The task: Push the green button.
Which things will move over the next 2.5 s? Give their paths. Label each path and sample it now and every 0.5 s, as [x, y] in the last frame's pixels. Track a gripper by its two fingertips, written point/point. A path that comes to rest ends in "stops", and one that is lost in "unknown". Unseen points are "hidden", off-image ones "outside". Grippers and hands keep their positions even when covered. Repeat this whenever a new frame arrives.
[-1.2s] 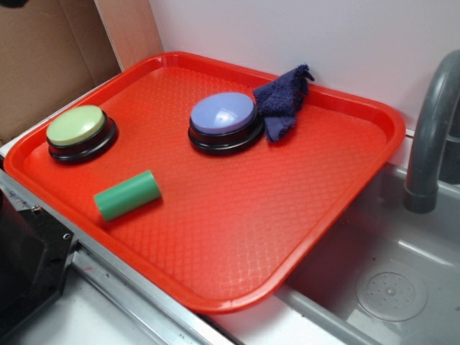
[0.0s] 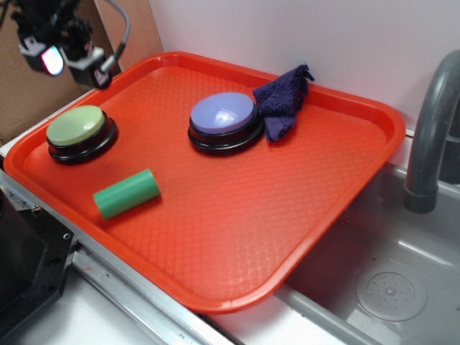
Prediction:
robot's right gripper: [56, 78]/[96, 89] [70, 111]/[105, 125] [66, 110]/[99, 124] [47, 79]/[82, 90] [37, 69]/[74, 80] [32, 66]/[71, 74]

